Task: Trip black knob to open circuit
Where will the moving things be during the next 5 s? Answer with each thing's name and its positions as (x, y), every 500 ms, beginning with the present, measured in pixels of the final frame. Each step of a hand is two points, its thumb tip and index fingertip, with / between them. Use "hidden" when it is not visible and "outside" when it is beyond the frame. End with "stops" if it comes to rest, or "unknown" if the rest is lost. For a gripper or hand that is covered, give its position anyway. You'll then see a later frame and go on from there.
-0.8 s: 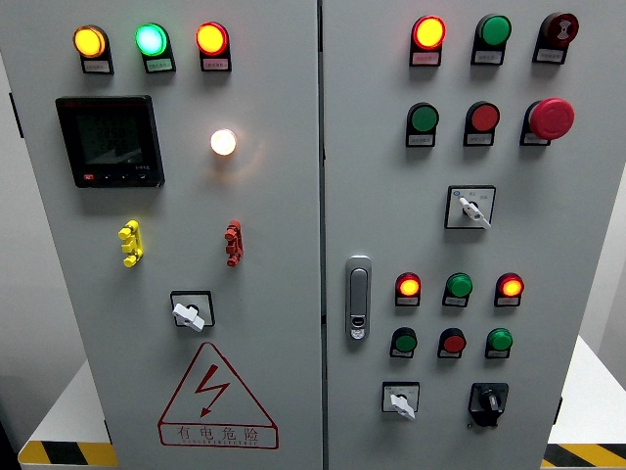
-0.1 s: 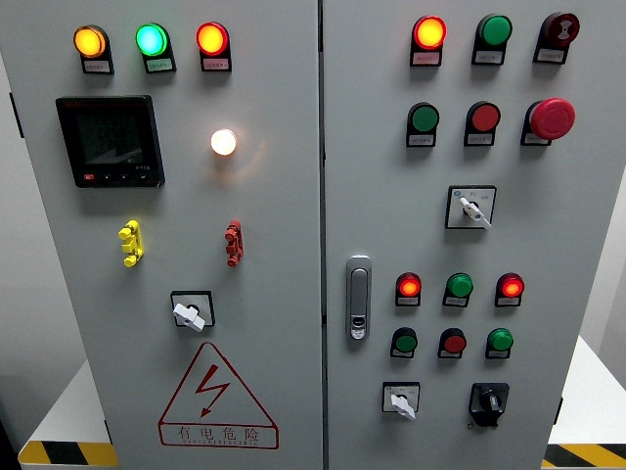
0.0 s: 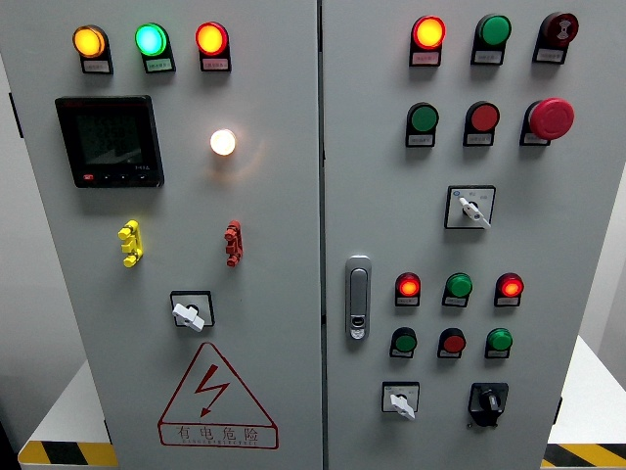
robot hand: outside outside outside outside outside outside outside (517, 442)/(509, 468) (512, 419)/(506, 468) (502, 412)/(499, 468) (499, 415)/(493, 468)

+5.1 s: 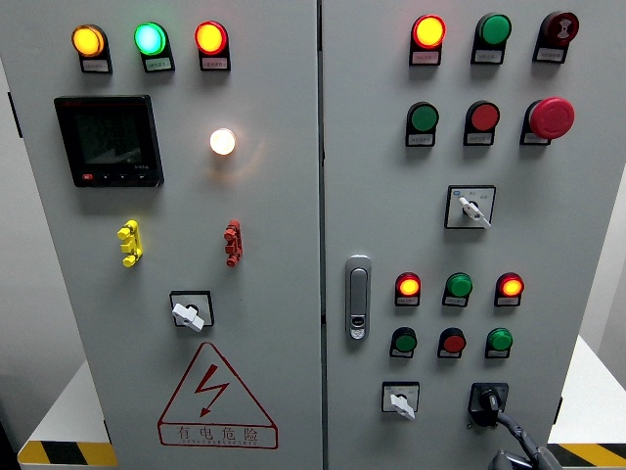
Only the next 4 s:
robot hand: (499, 416)/(492, 468) (495, 418)/(485, 468) (492, 420)/(479, 468) (489, 420)/(477, 468) (489, 419)/(476, 468) (499, 414)/(496, 468) (514, 417)/(500, 468) (514, 430)/(490, 463) (520, 441)/(501, 455)

